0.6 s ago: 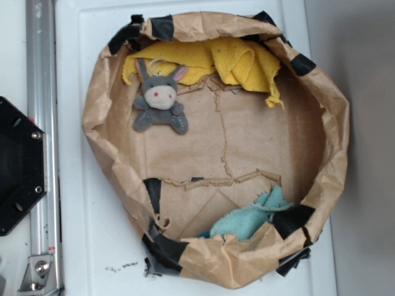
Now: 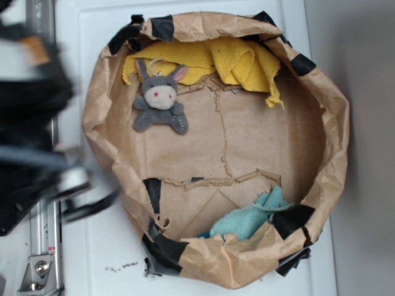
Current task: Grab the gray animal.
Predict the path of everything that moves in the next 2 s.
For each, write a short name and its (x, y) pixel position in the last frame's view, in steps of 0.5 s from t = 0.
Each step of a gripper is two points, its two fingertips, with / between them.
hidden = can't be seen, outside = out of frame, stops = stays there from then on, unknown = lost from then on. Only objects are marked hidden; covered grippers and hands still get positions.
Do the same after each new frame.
gray plush donkey: (160, 100) (160, 100) (160, 100) (158, 108) (171, 122)
black robot gripper: outside (180, 75)/(221, 100) (145, 80)/(190, 107) (139, 91)/(177, 115) (156, 107)/(188, 127)

